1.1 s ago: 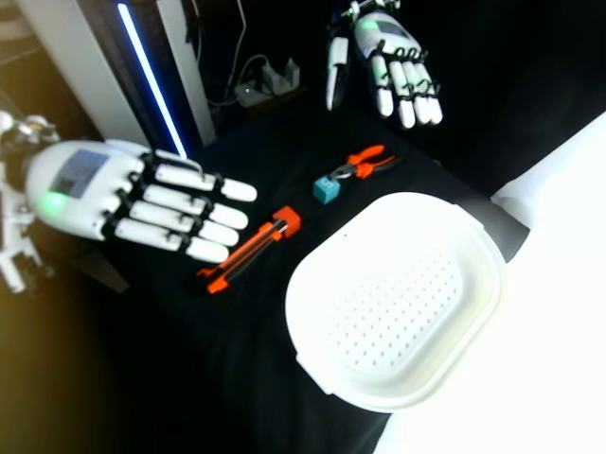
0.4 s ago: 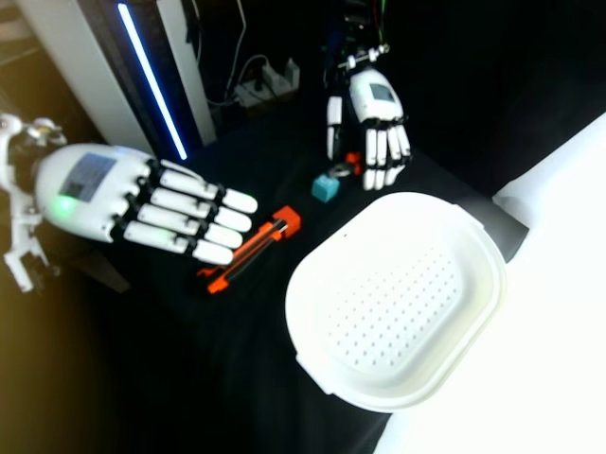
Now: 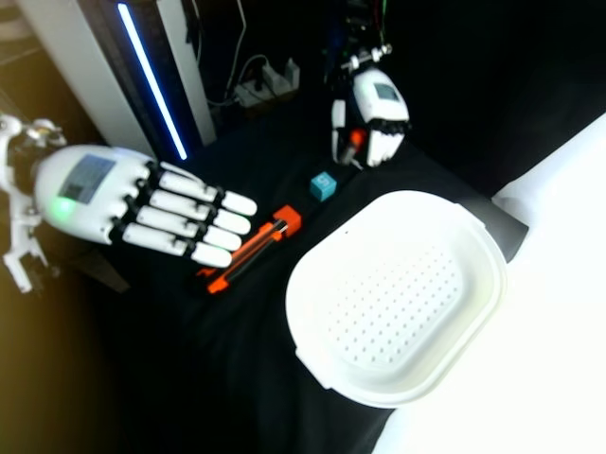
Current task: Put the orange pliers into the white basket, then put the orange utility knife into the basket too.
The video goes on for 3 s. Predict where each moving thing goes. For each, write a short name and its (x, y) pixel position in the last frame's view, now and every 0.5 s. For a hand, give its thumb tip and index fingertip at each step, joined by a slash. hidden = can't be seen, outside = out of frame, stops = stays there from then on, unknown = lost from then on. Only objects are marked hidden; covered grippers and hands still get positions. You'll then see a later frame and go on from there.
orange pliers: (360, 141) (394, 131) (382, 215) (409, 263) (409, 263) (406, 260) (403, 257)
orange utility knife: (242, 256) (242, 256) (242, 256) (242, 256) (242, 256) (223, 242) (265, 231)
white basket: (396, 299) (396, 299) (396, 296) (396, 297) (396, 297) (391, 292) (387, 288)
left robot hand: (203, 187)/(254, 208) (205, 189)/(257, 209) (208, 196)/(259, 213) (220, 214)/(269, 228) (230, 234)/(278, 252) (222, 219)/(271, 221) (266, 205)/(325, 193)
right robot hand: (336, 161)/(369, 164) (370, 173)/(408, 169) (358, 232)/(394, 257) (341, 202)/(427, 261) (354, 110)/(373, 106) (368, 96)/(375, 92) (368, 94)/(374, 91)

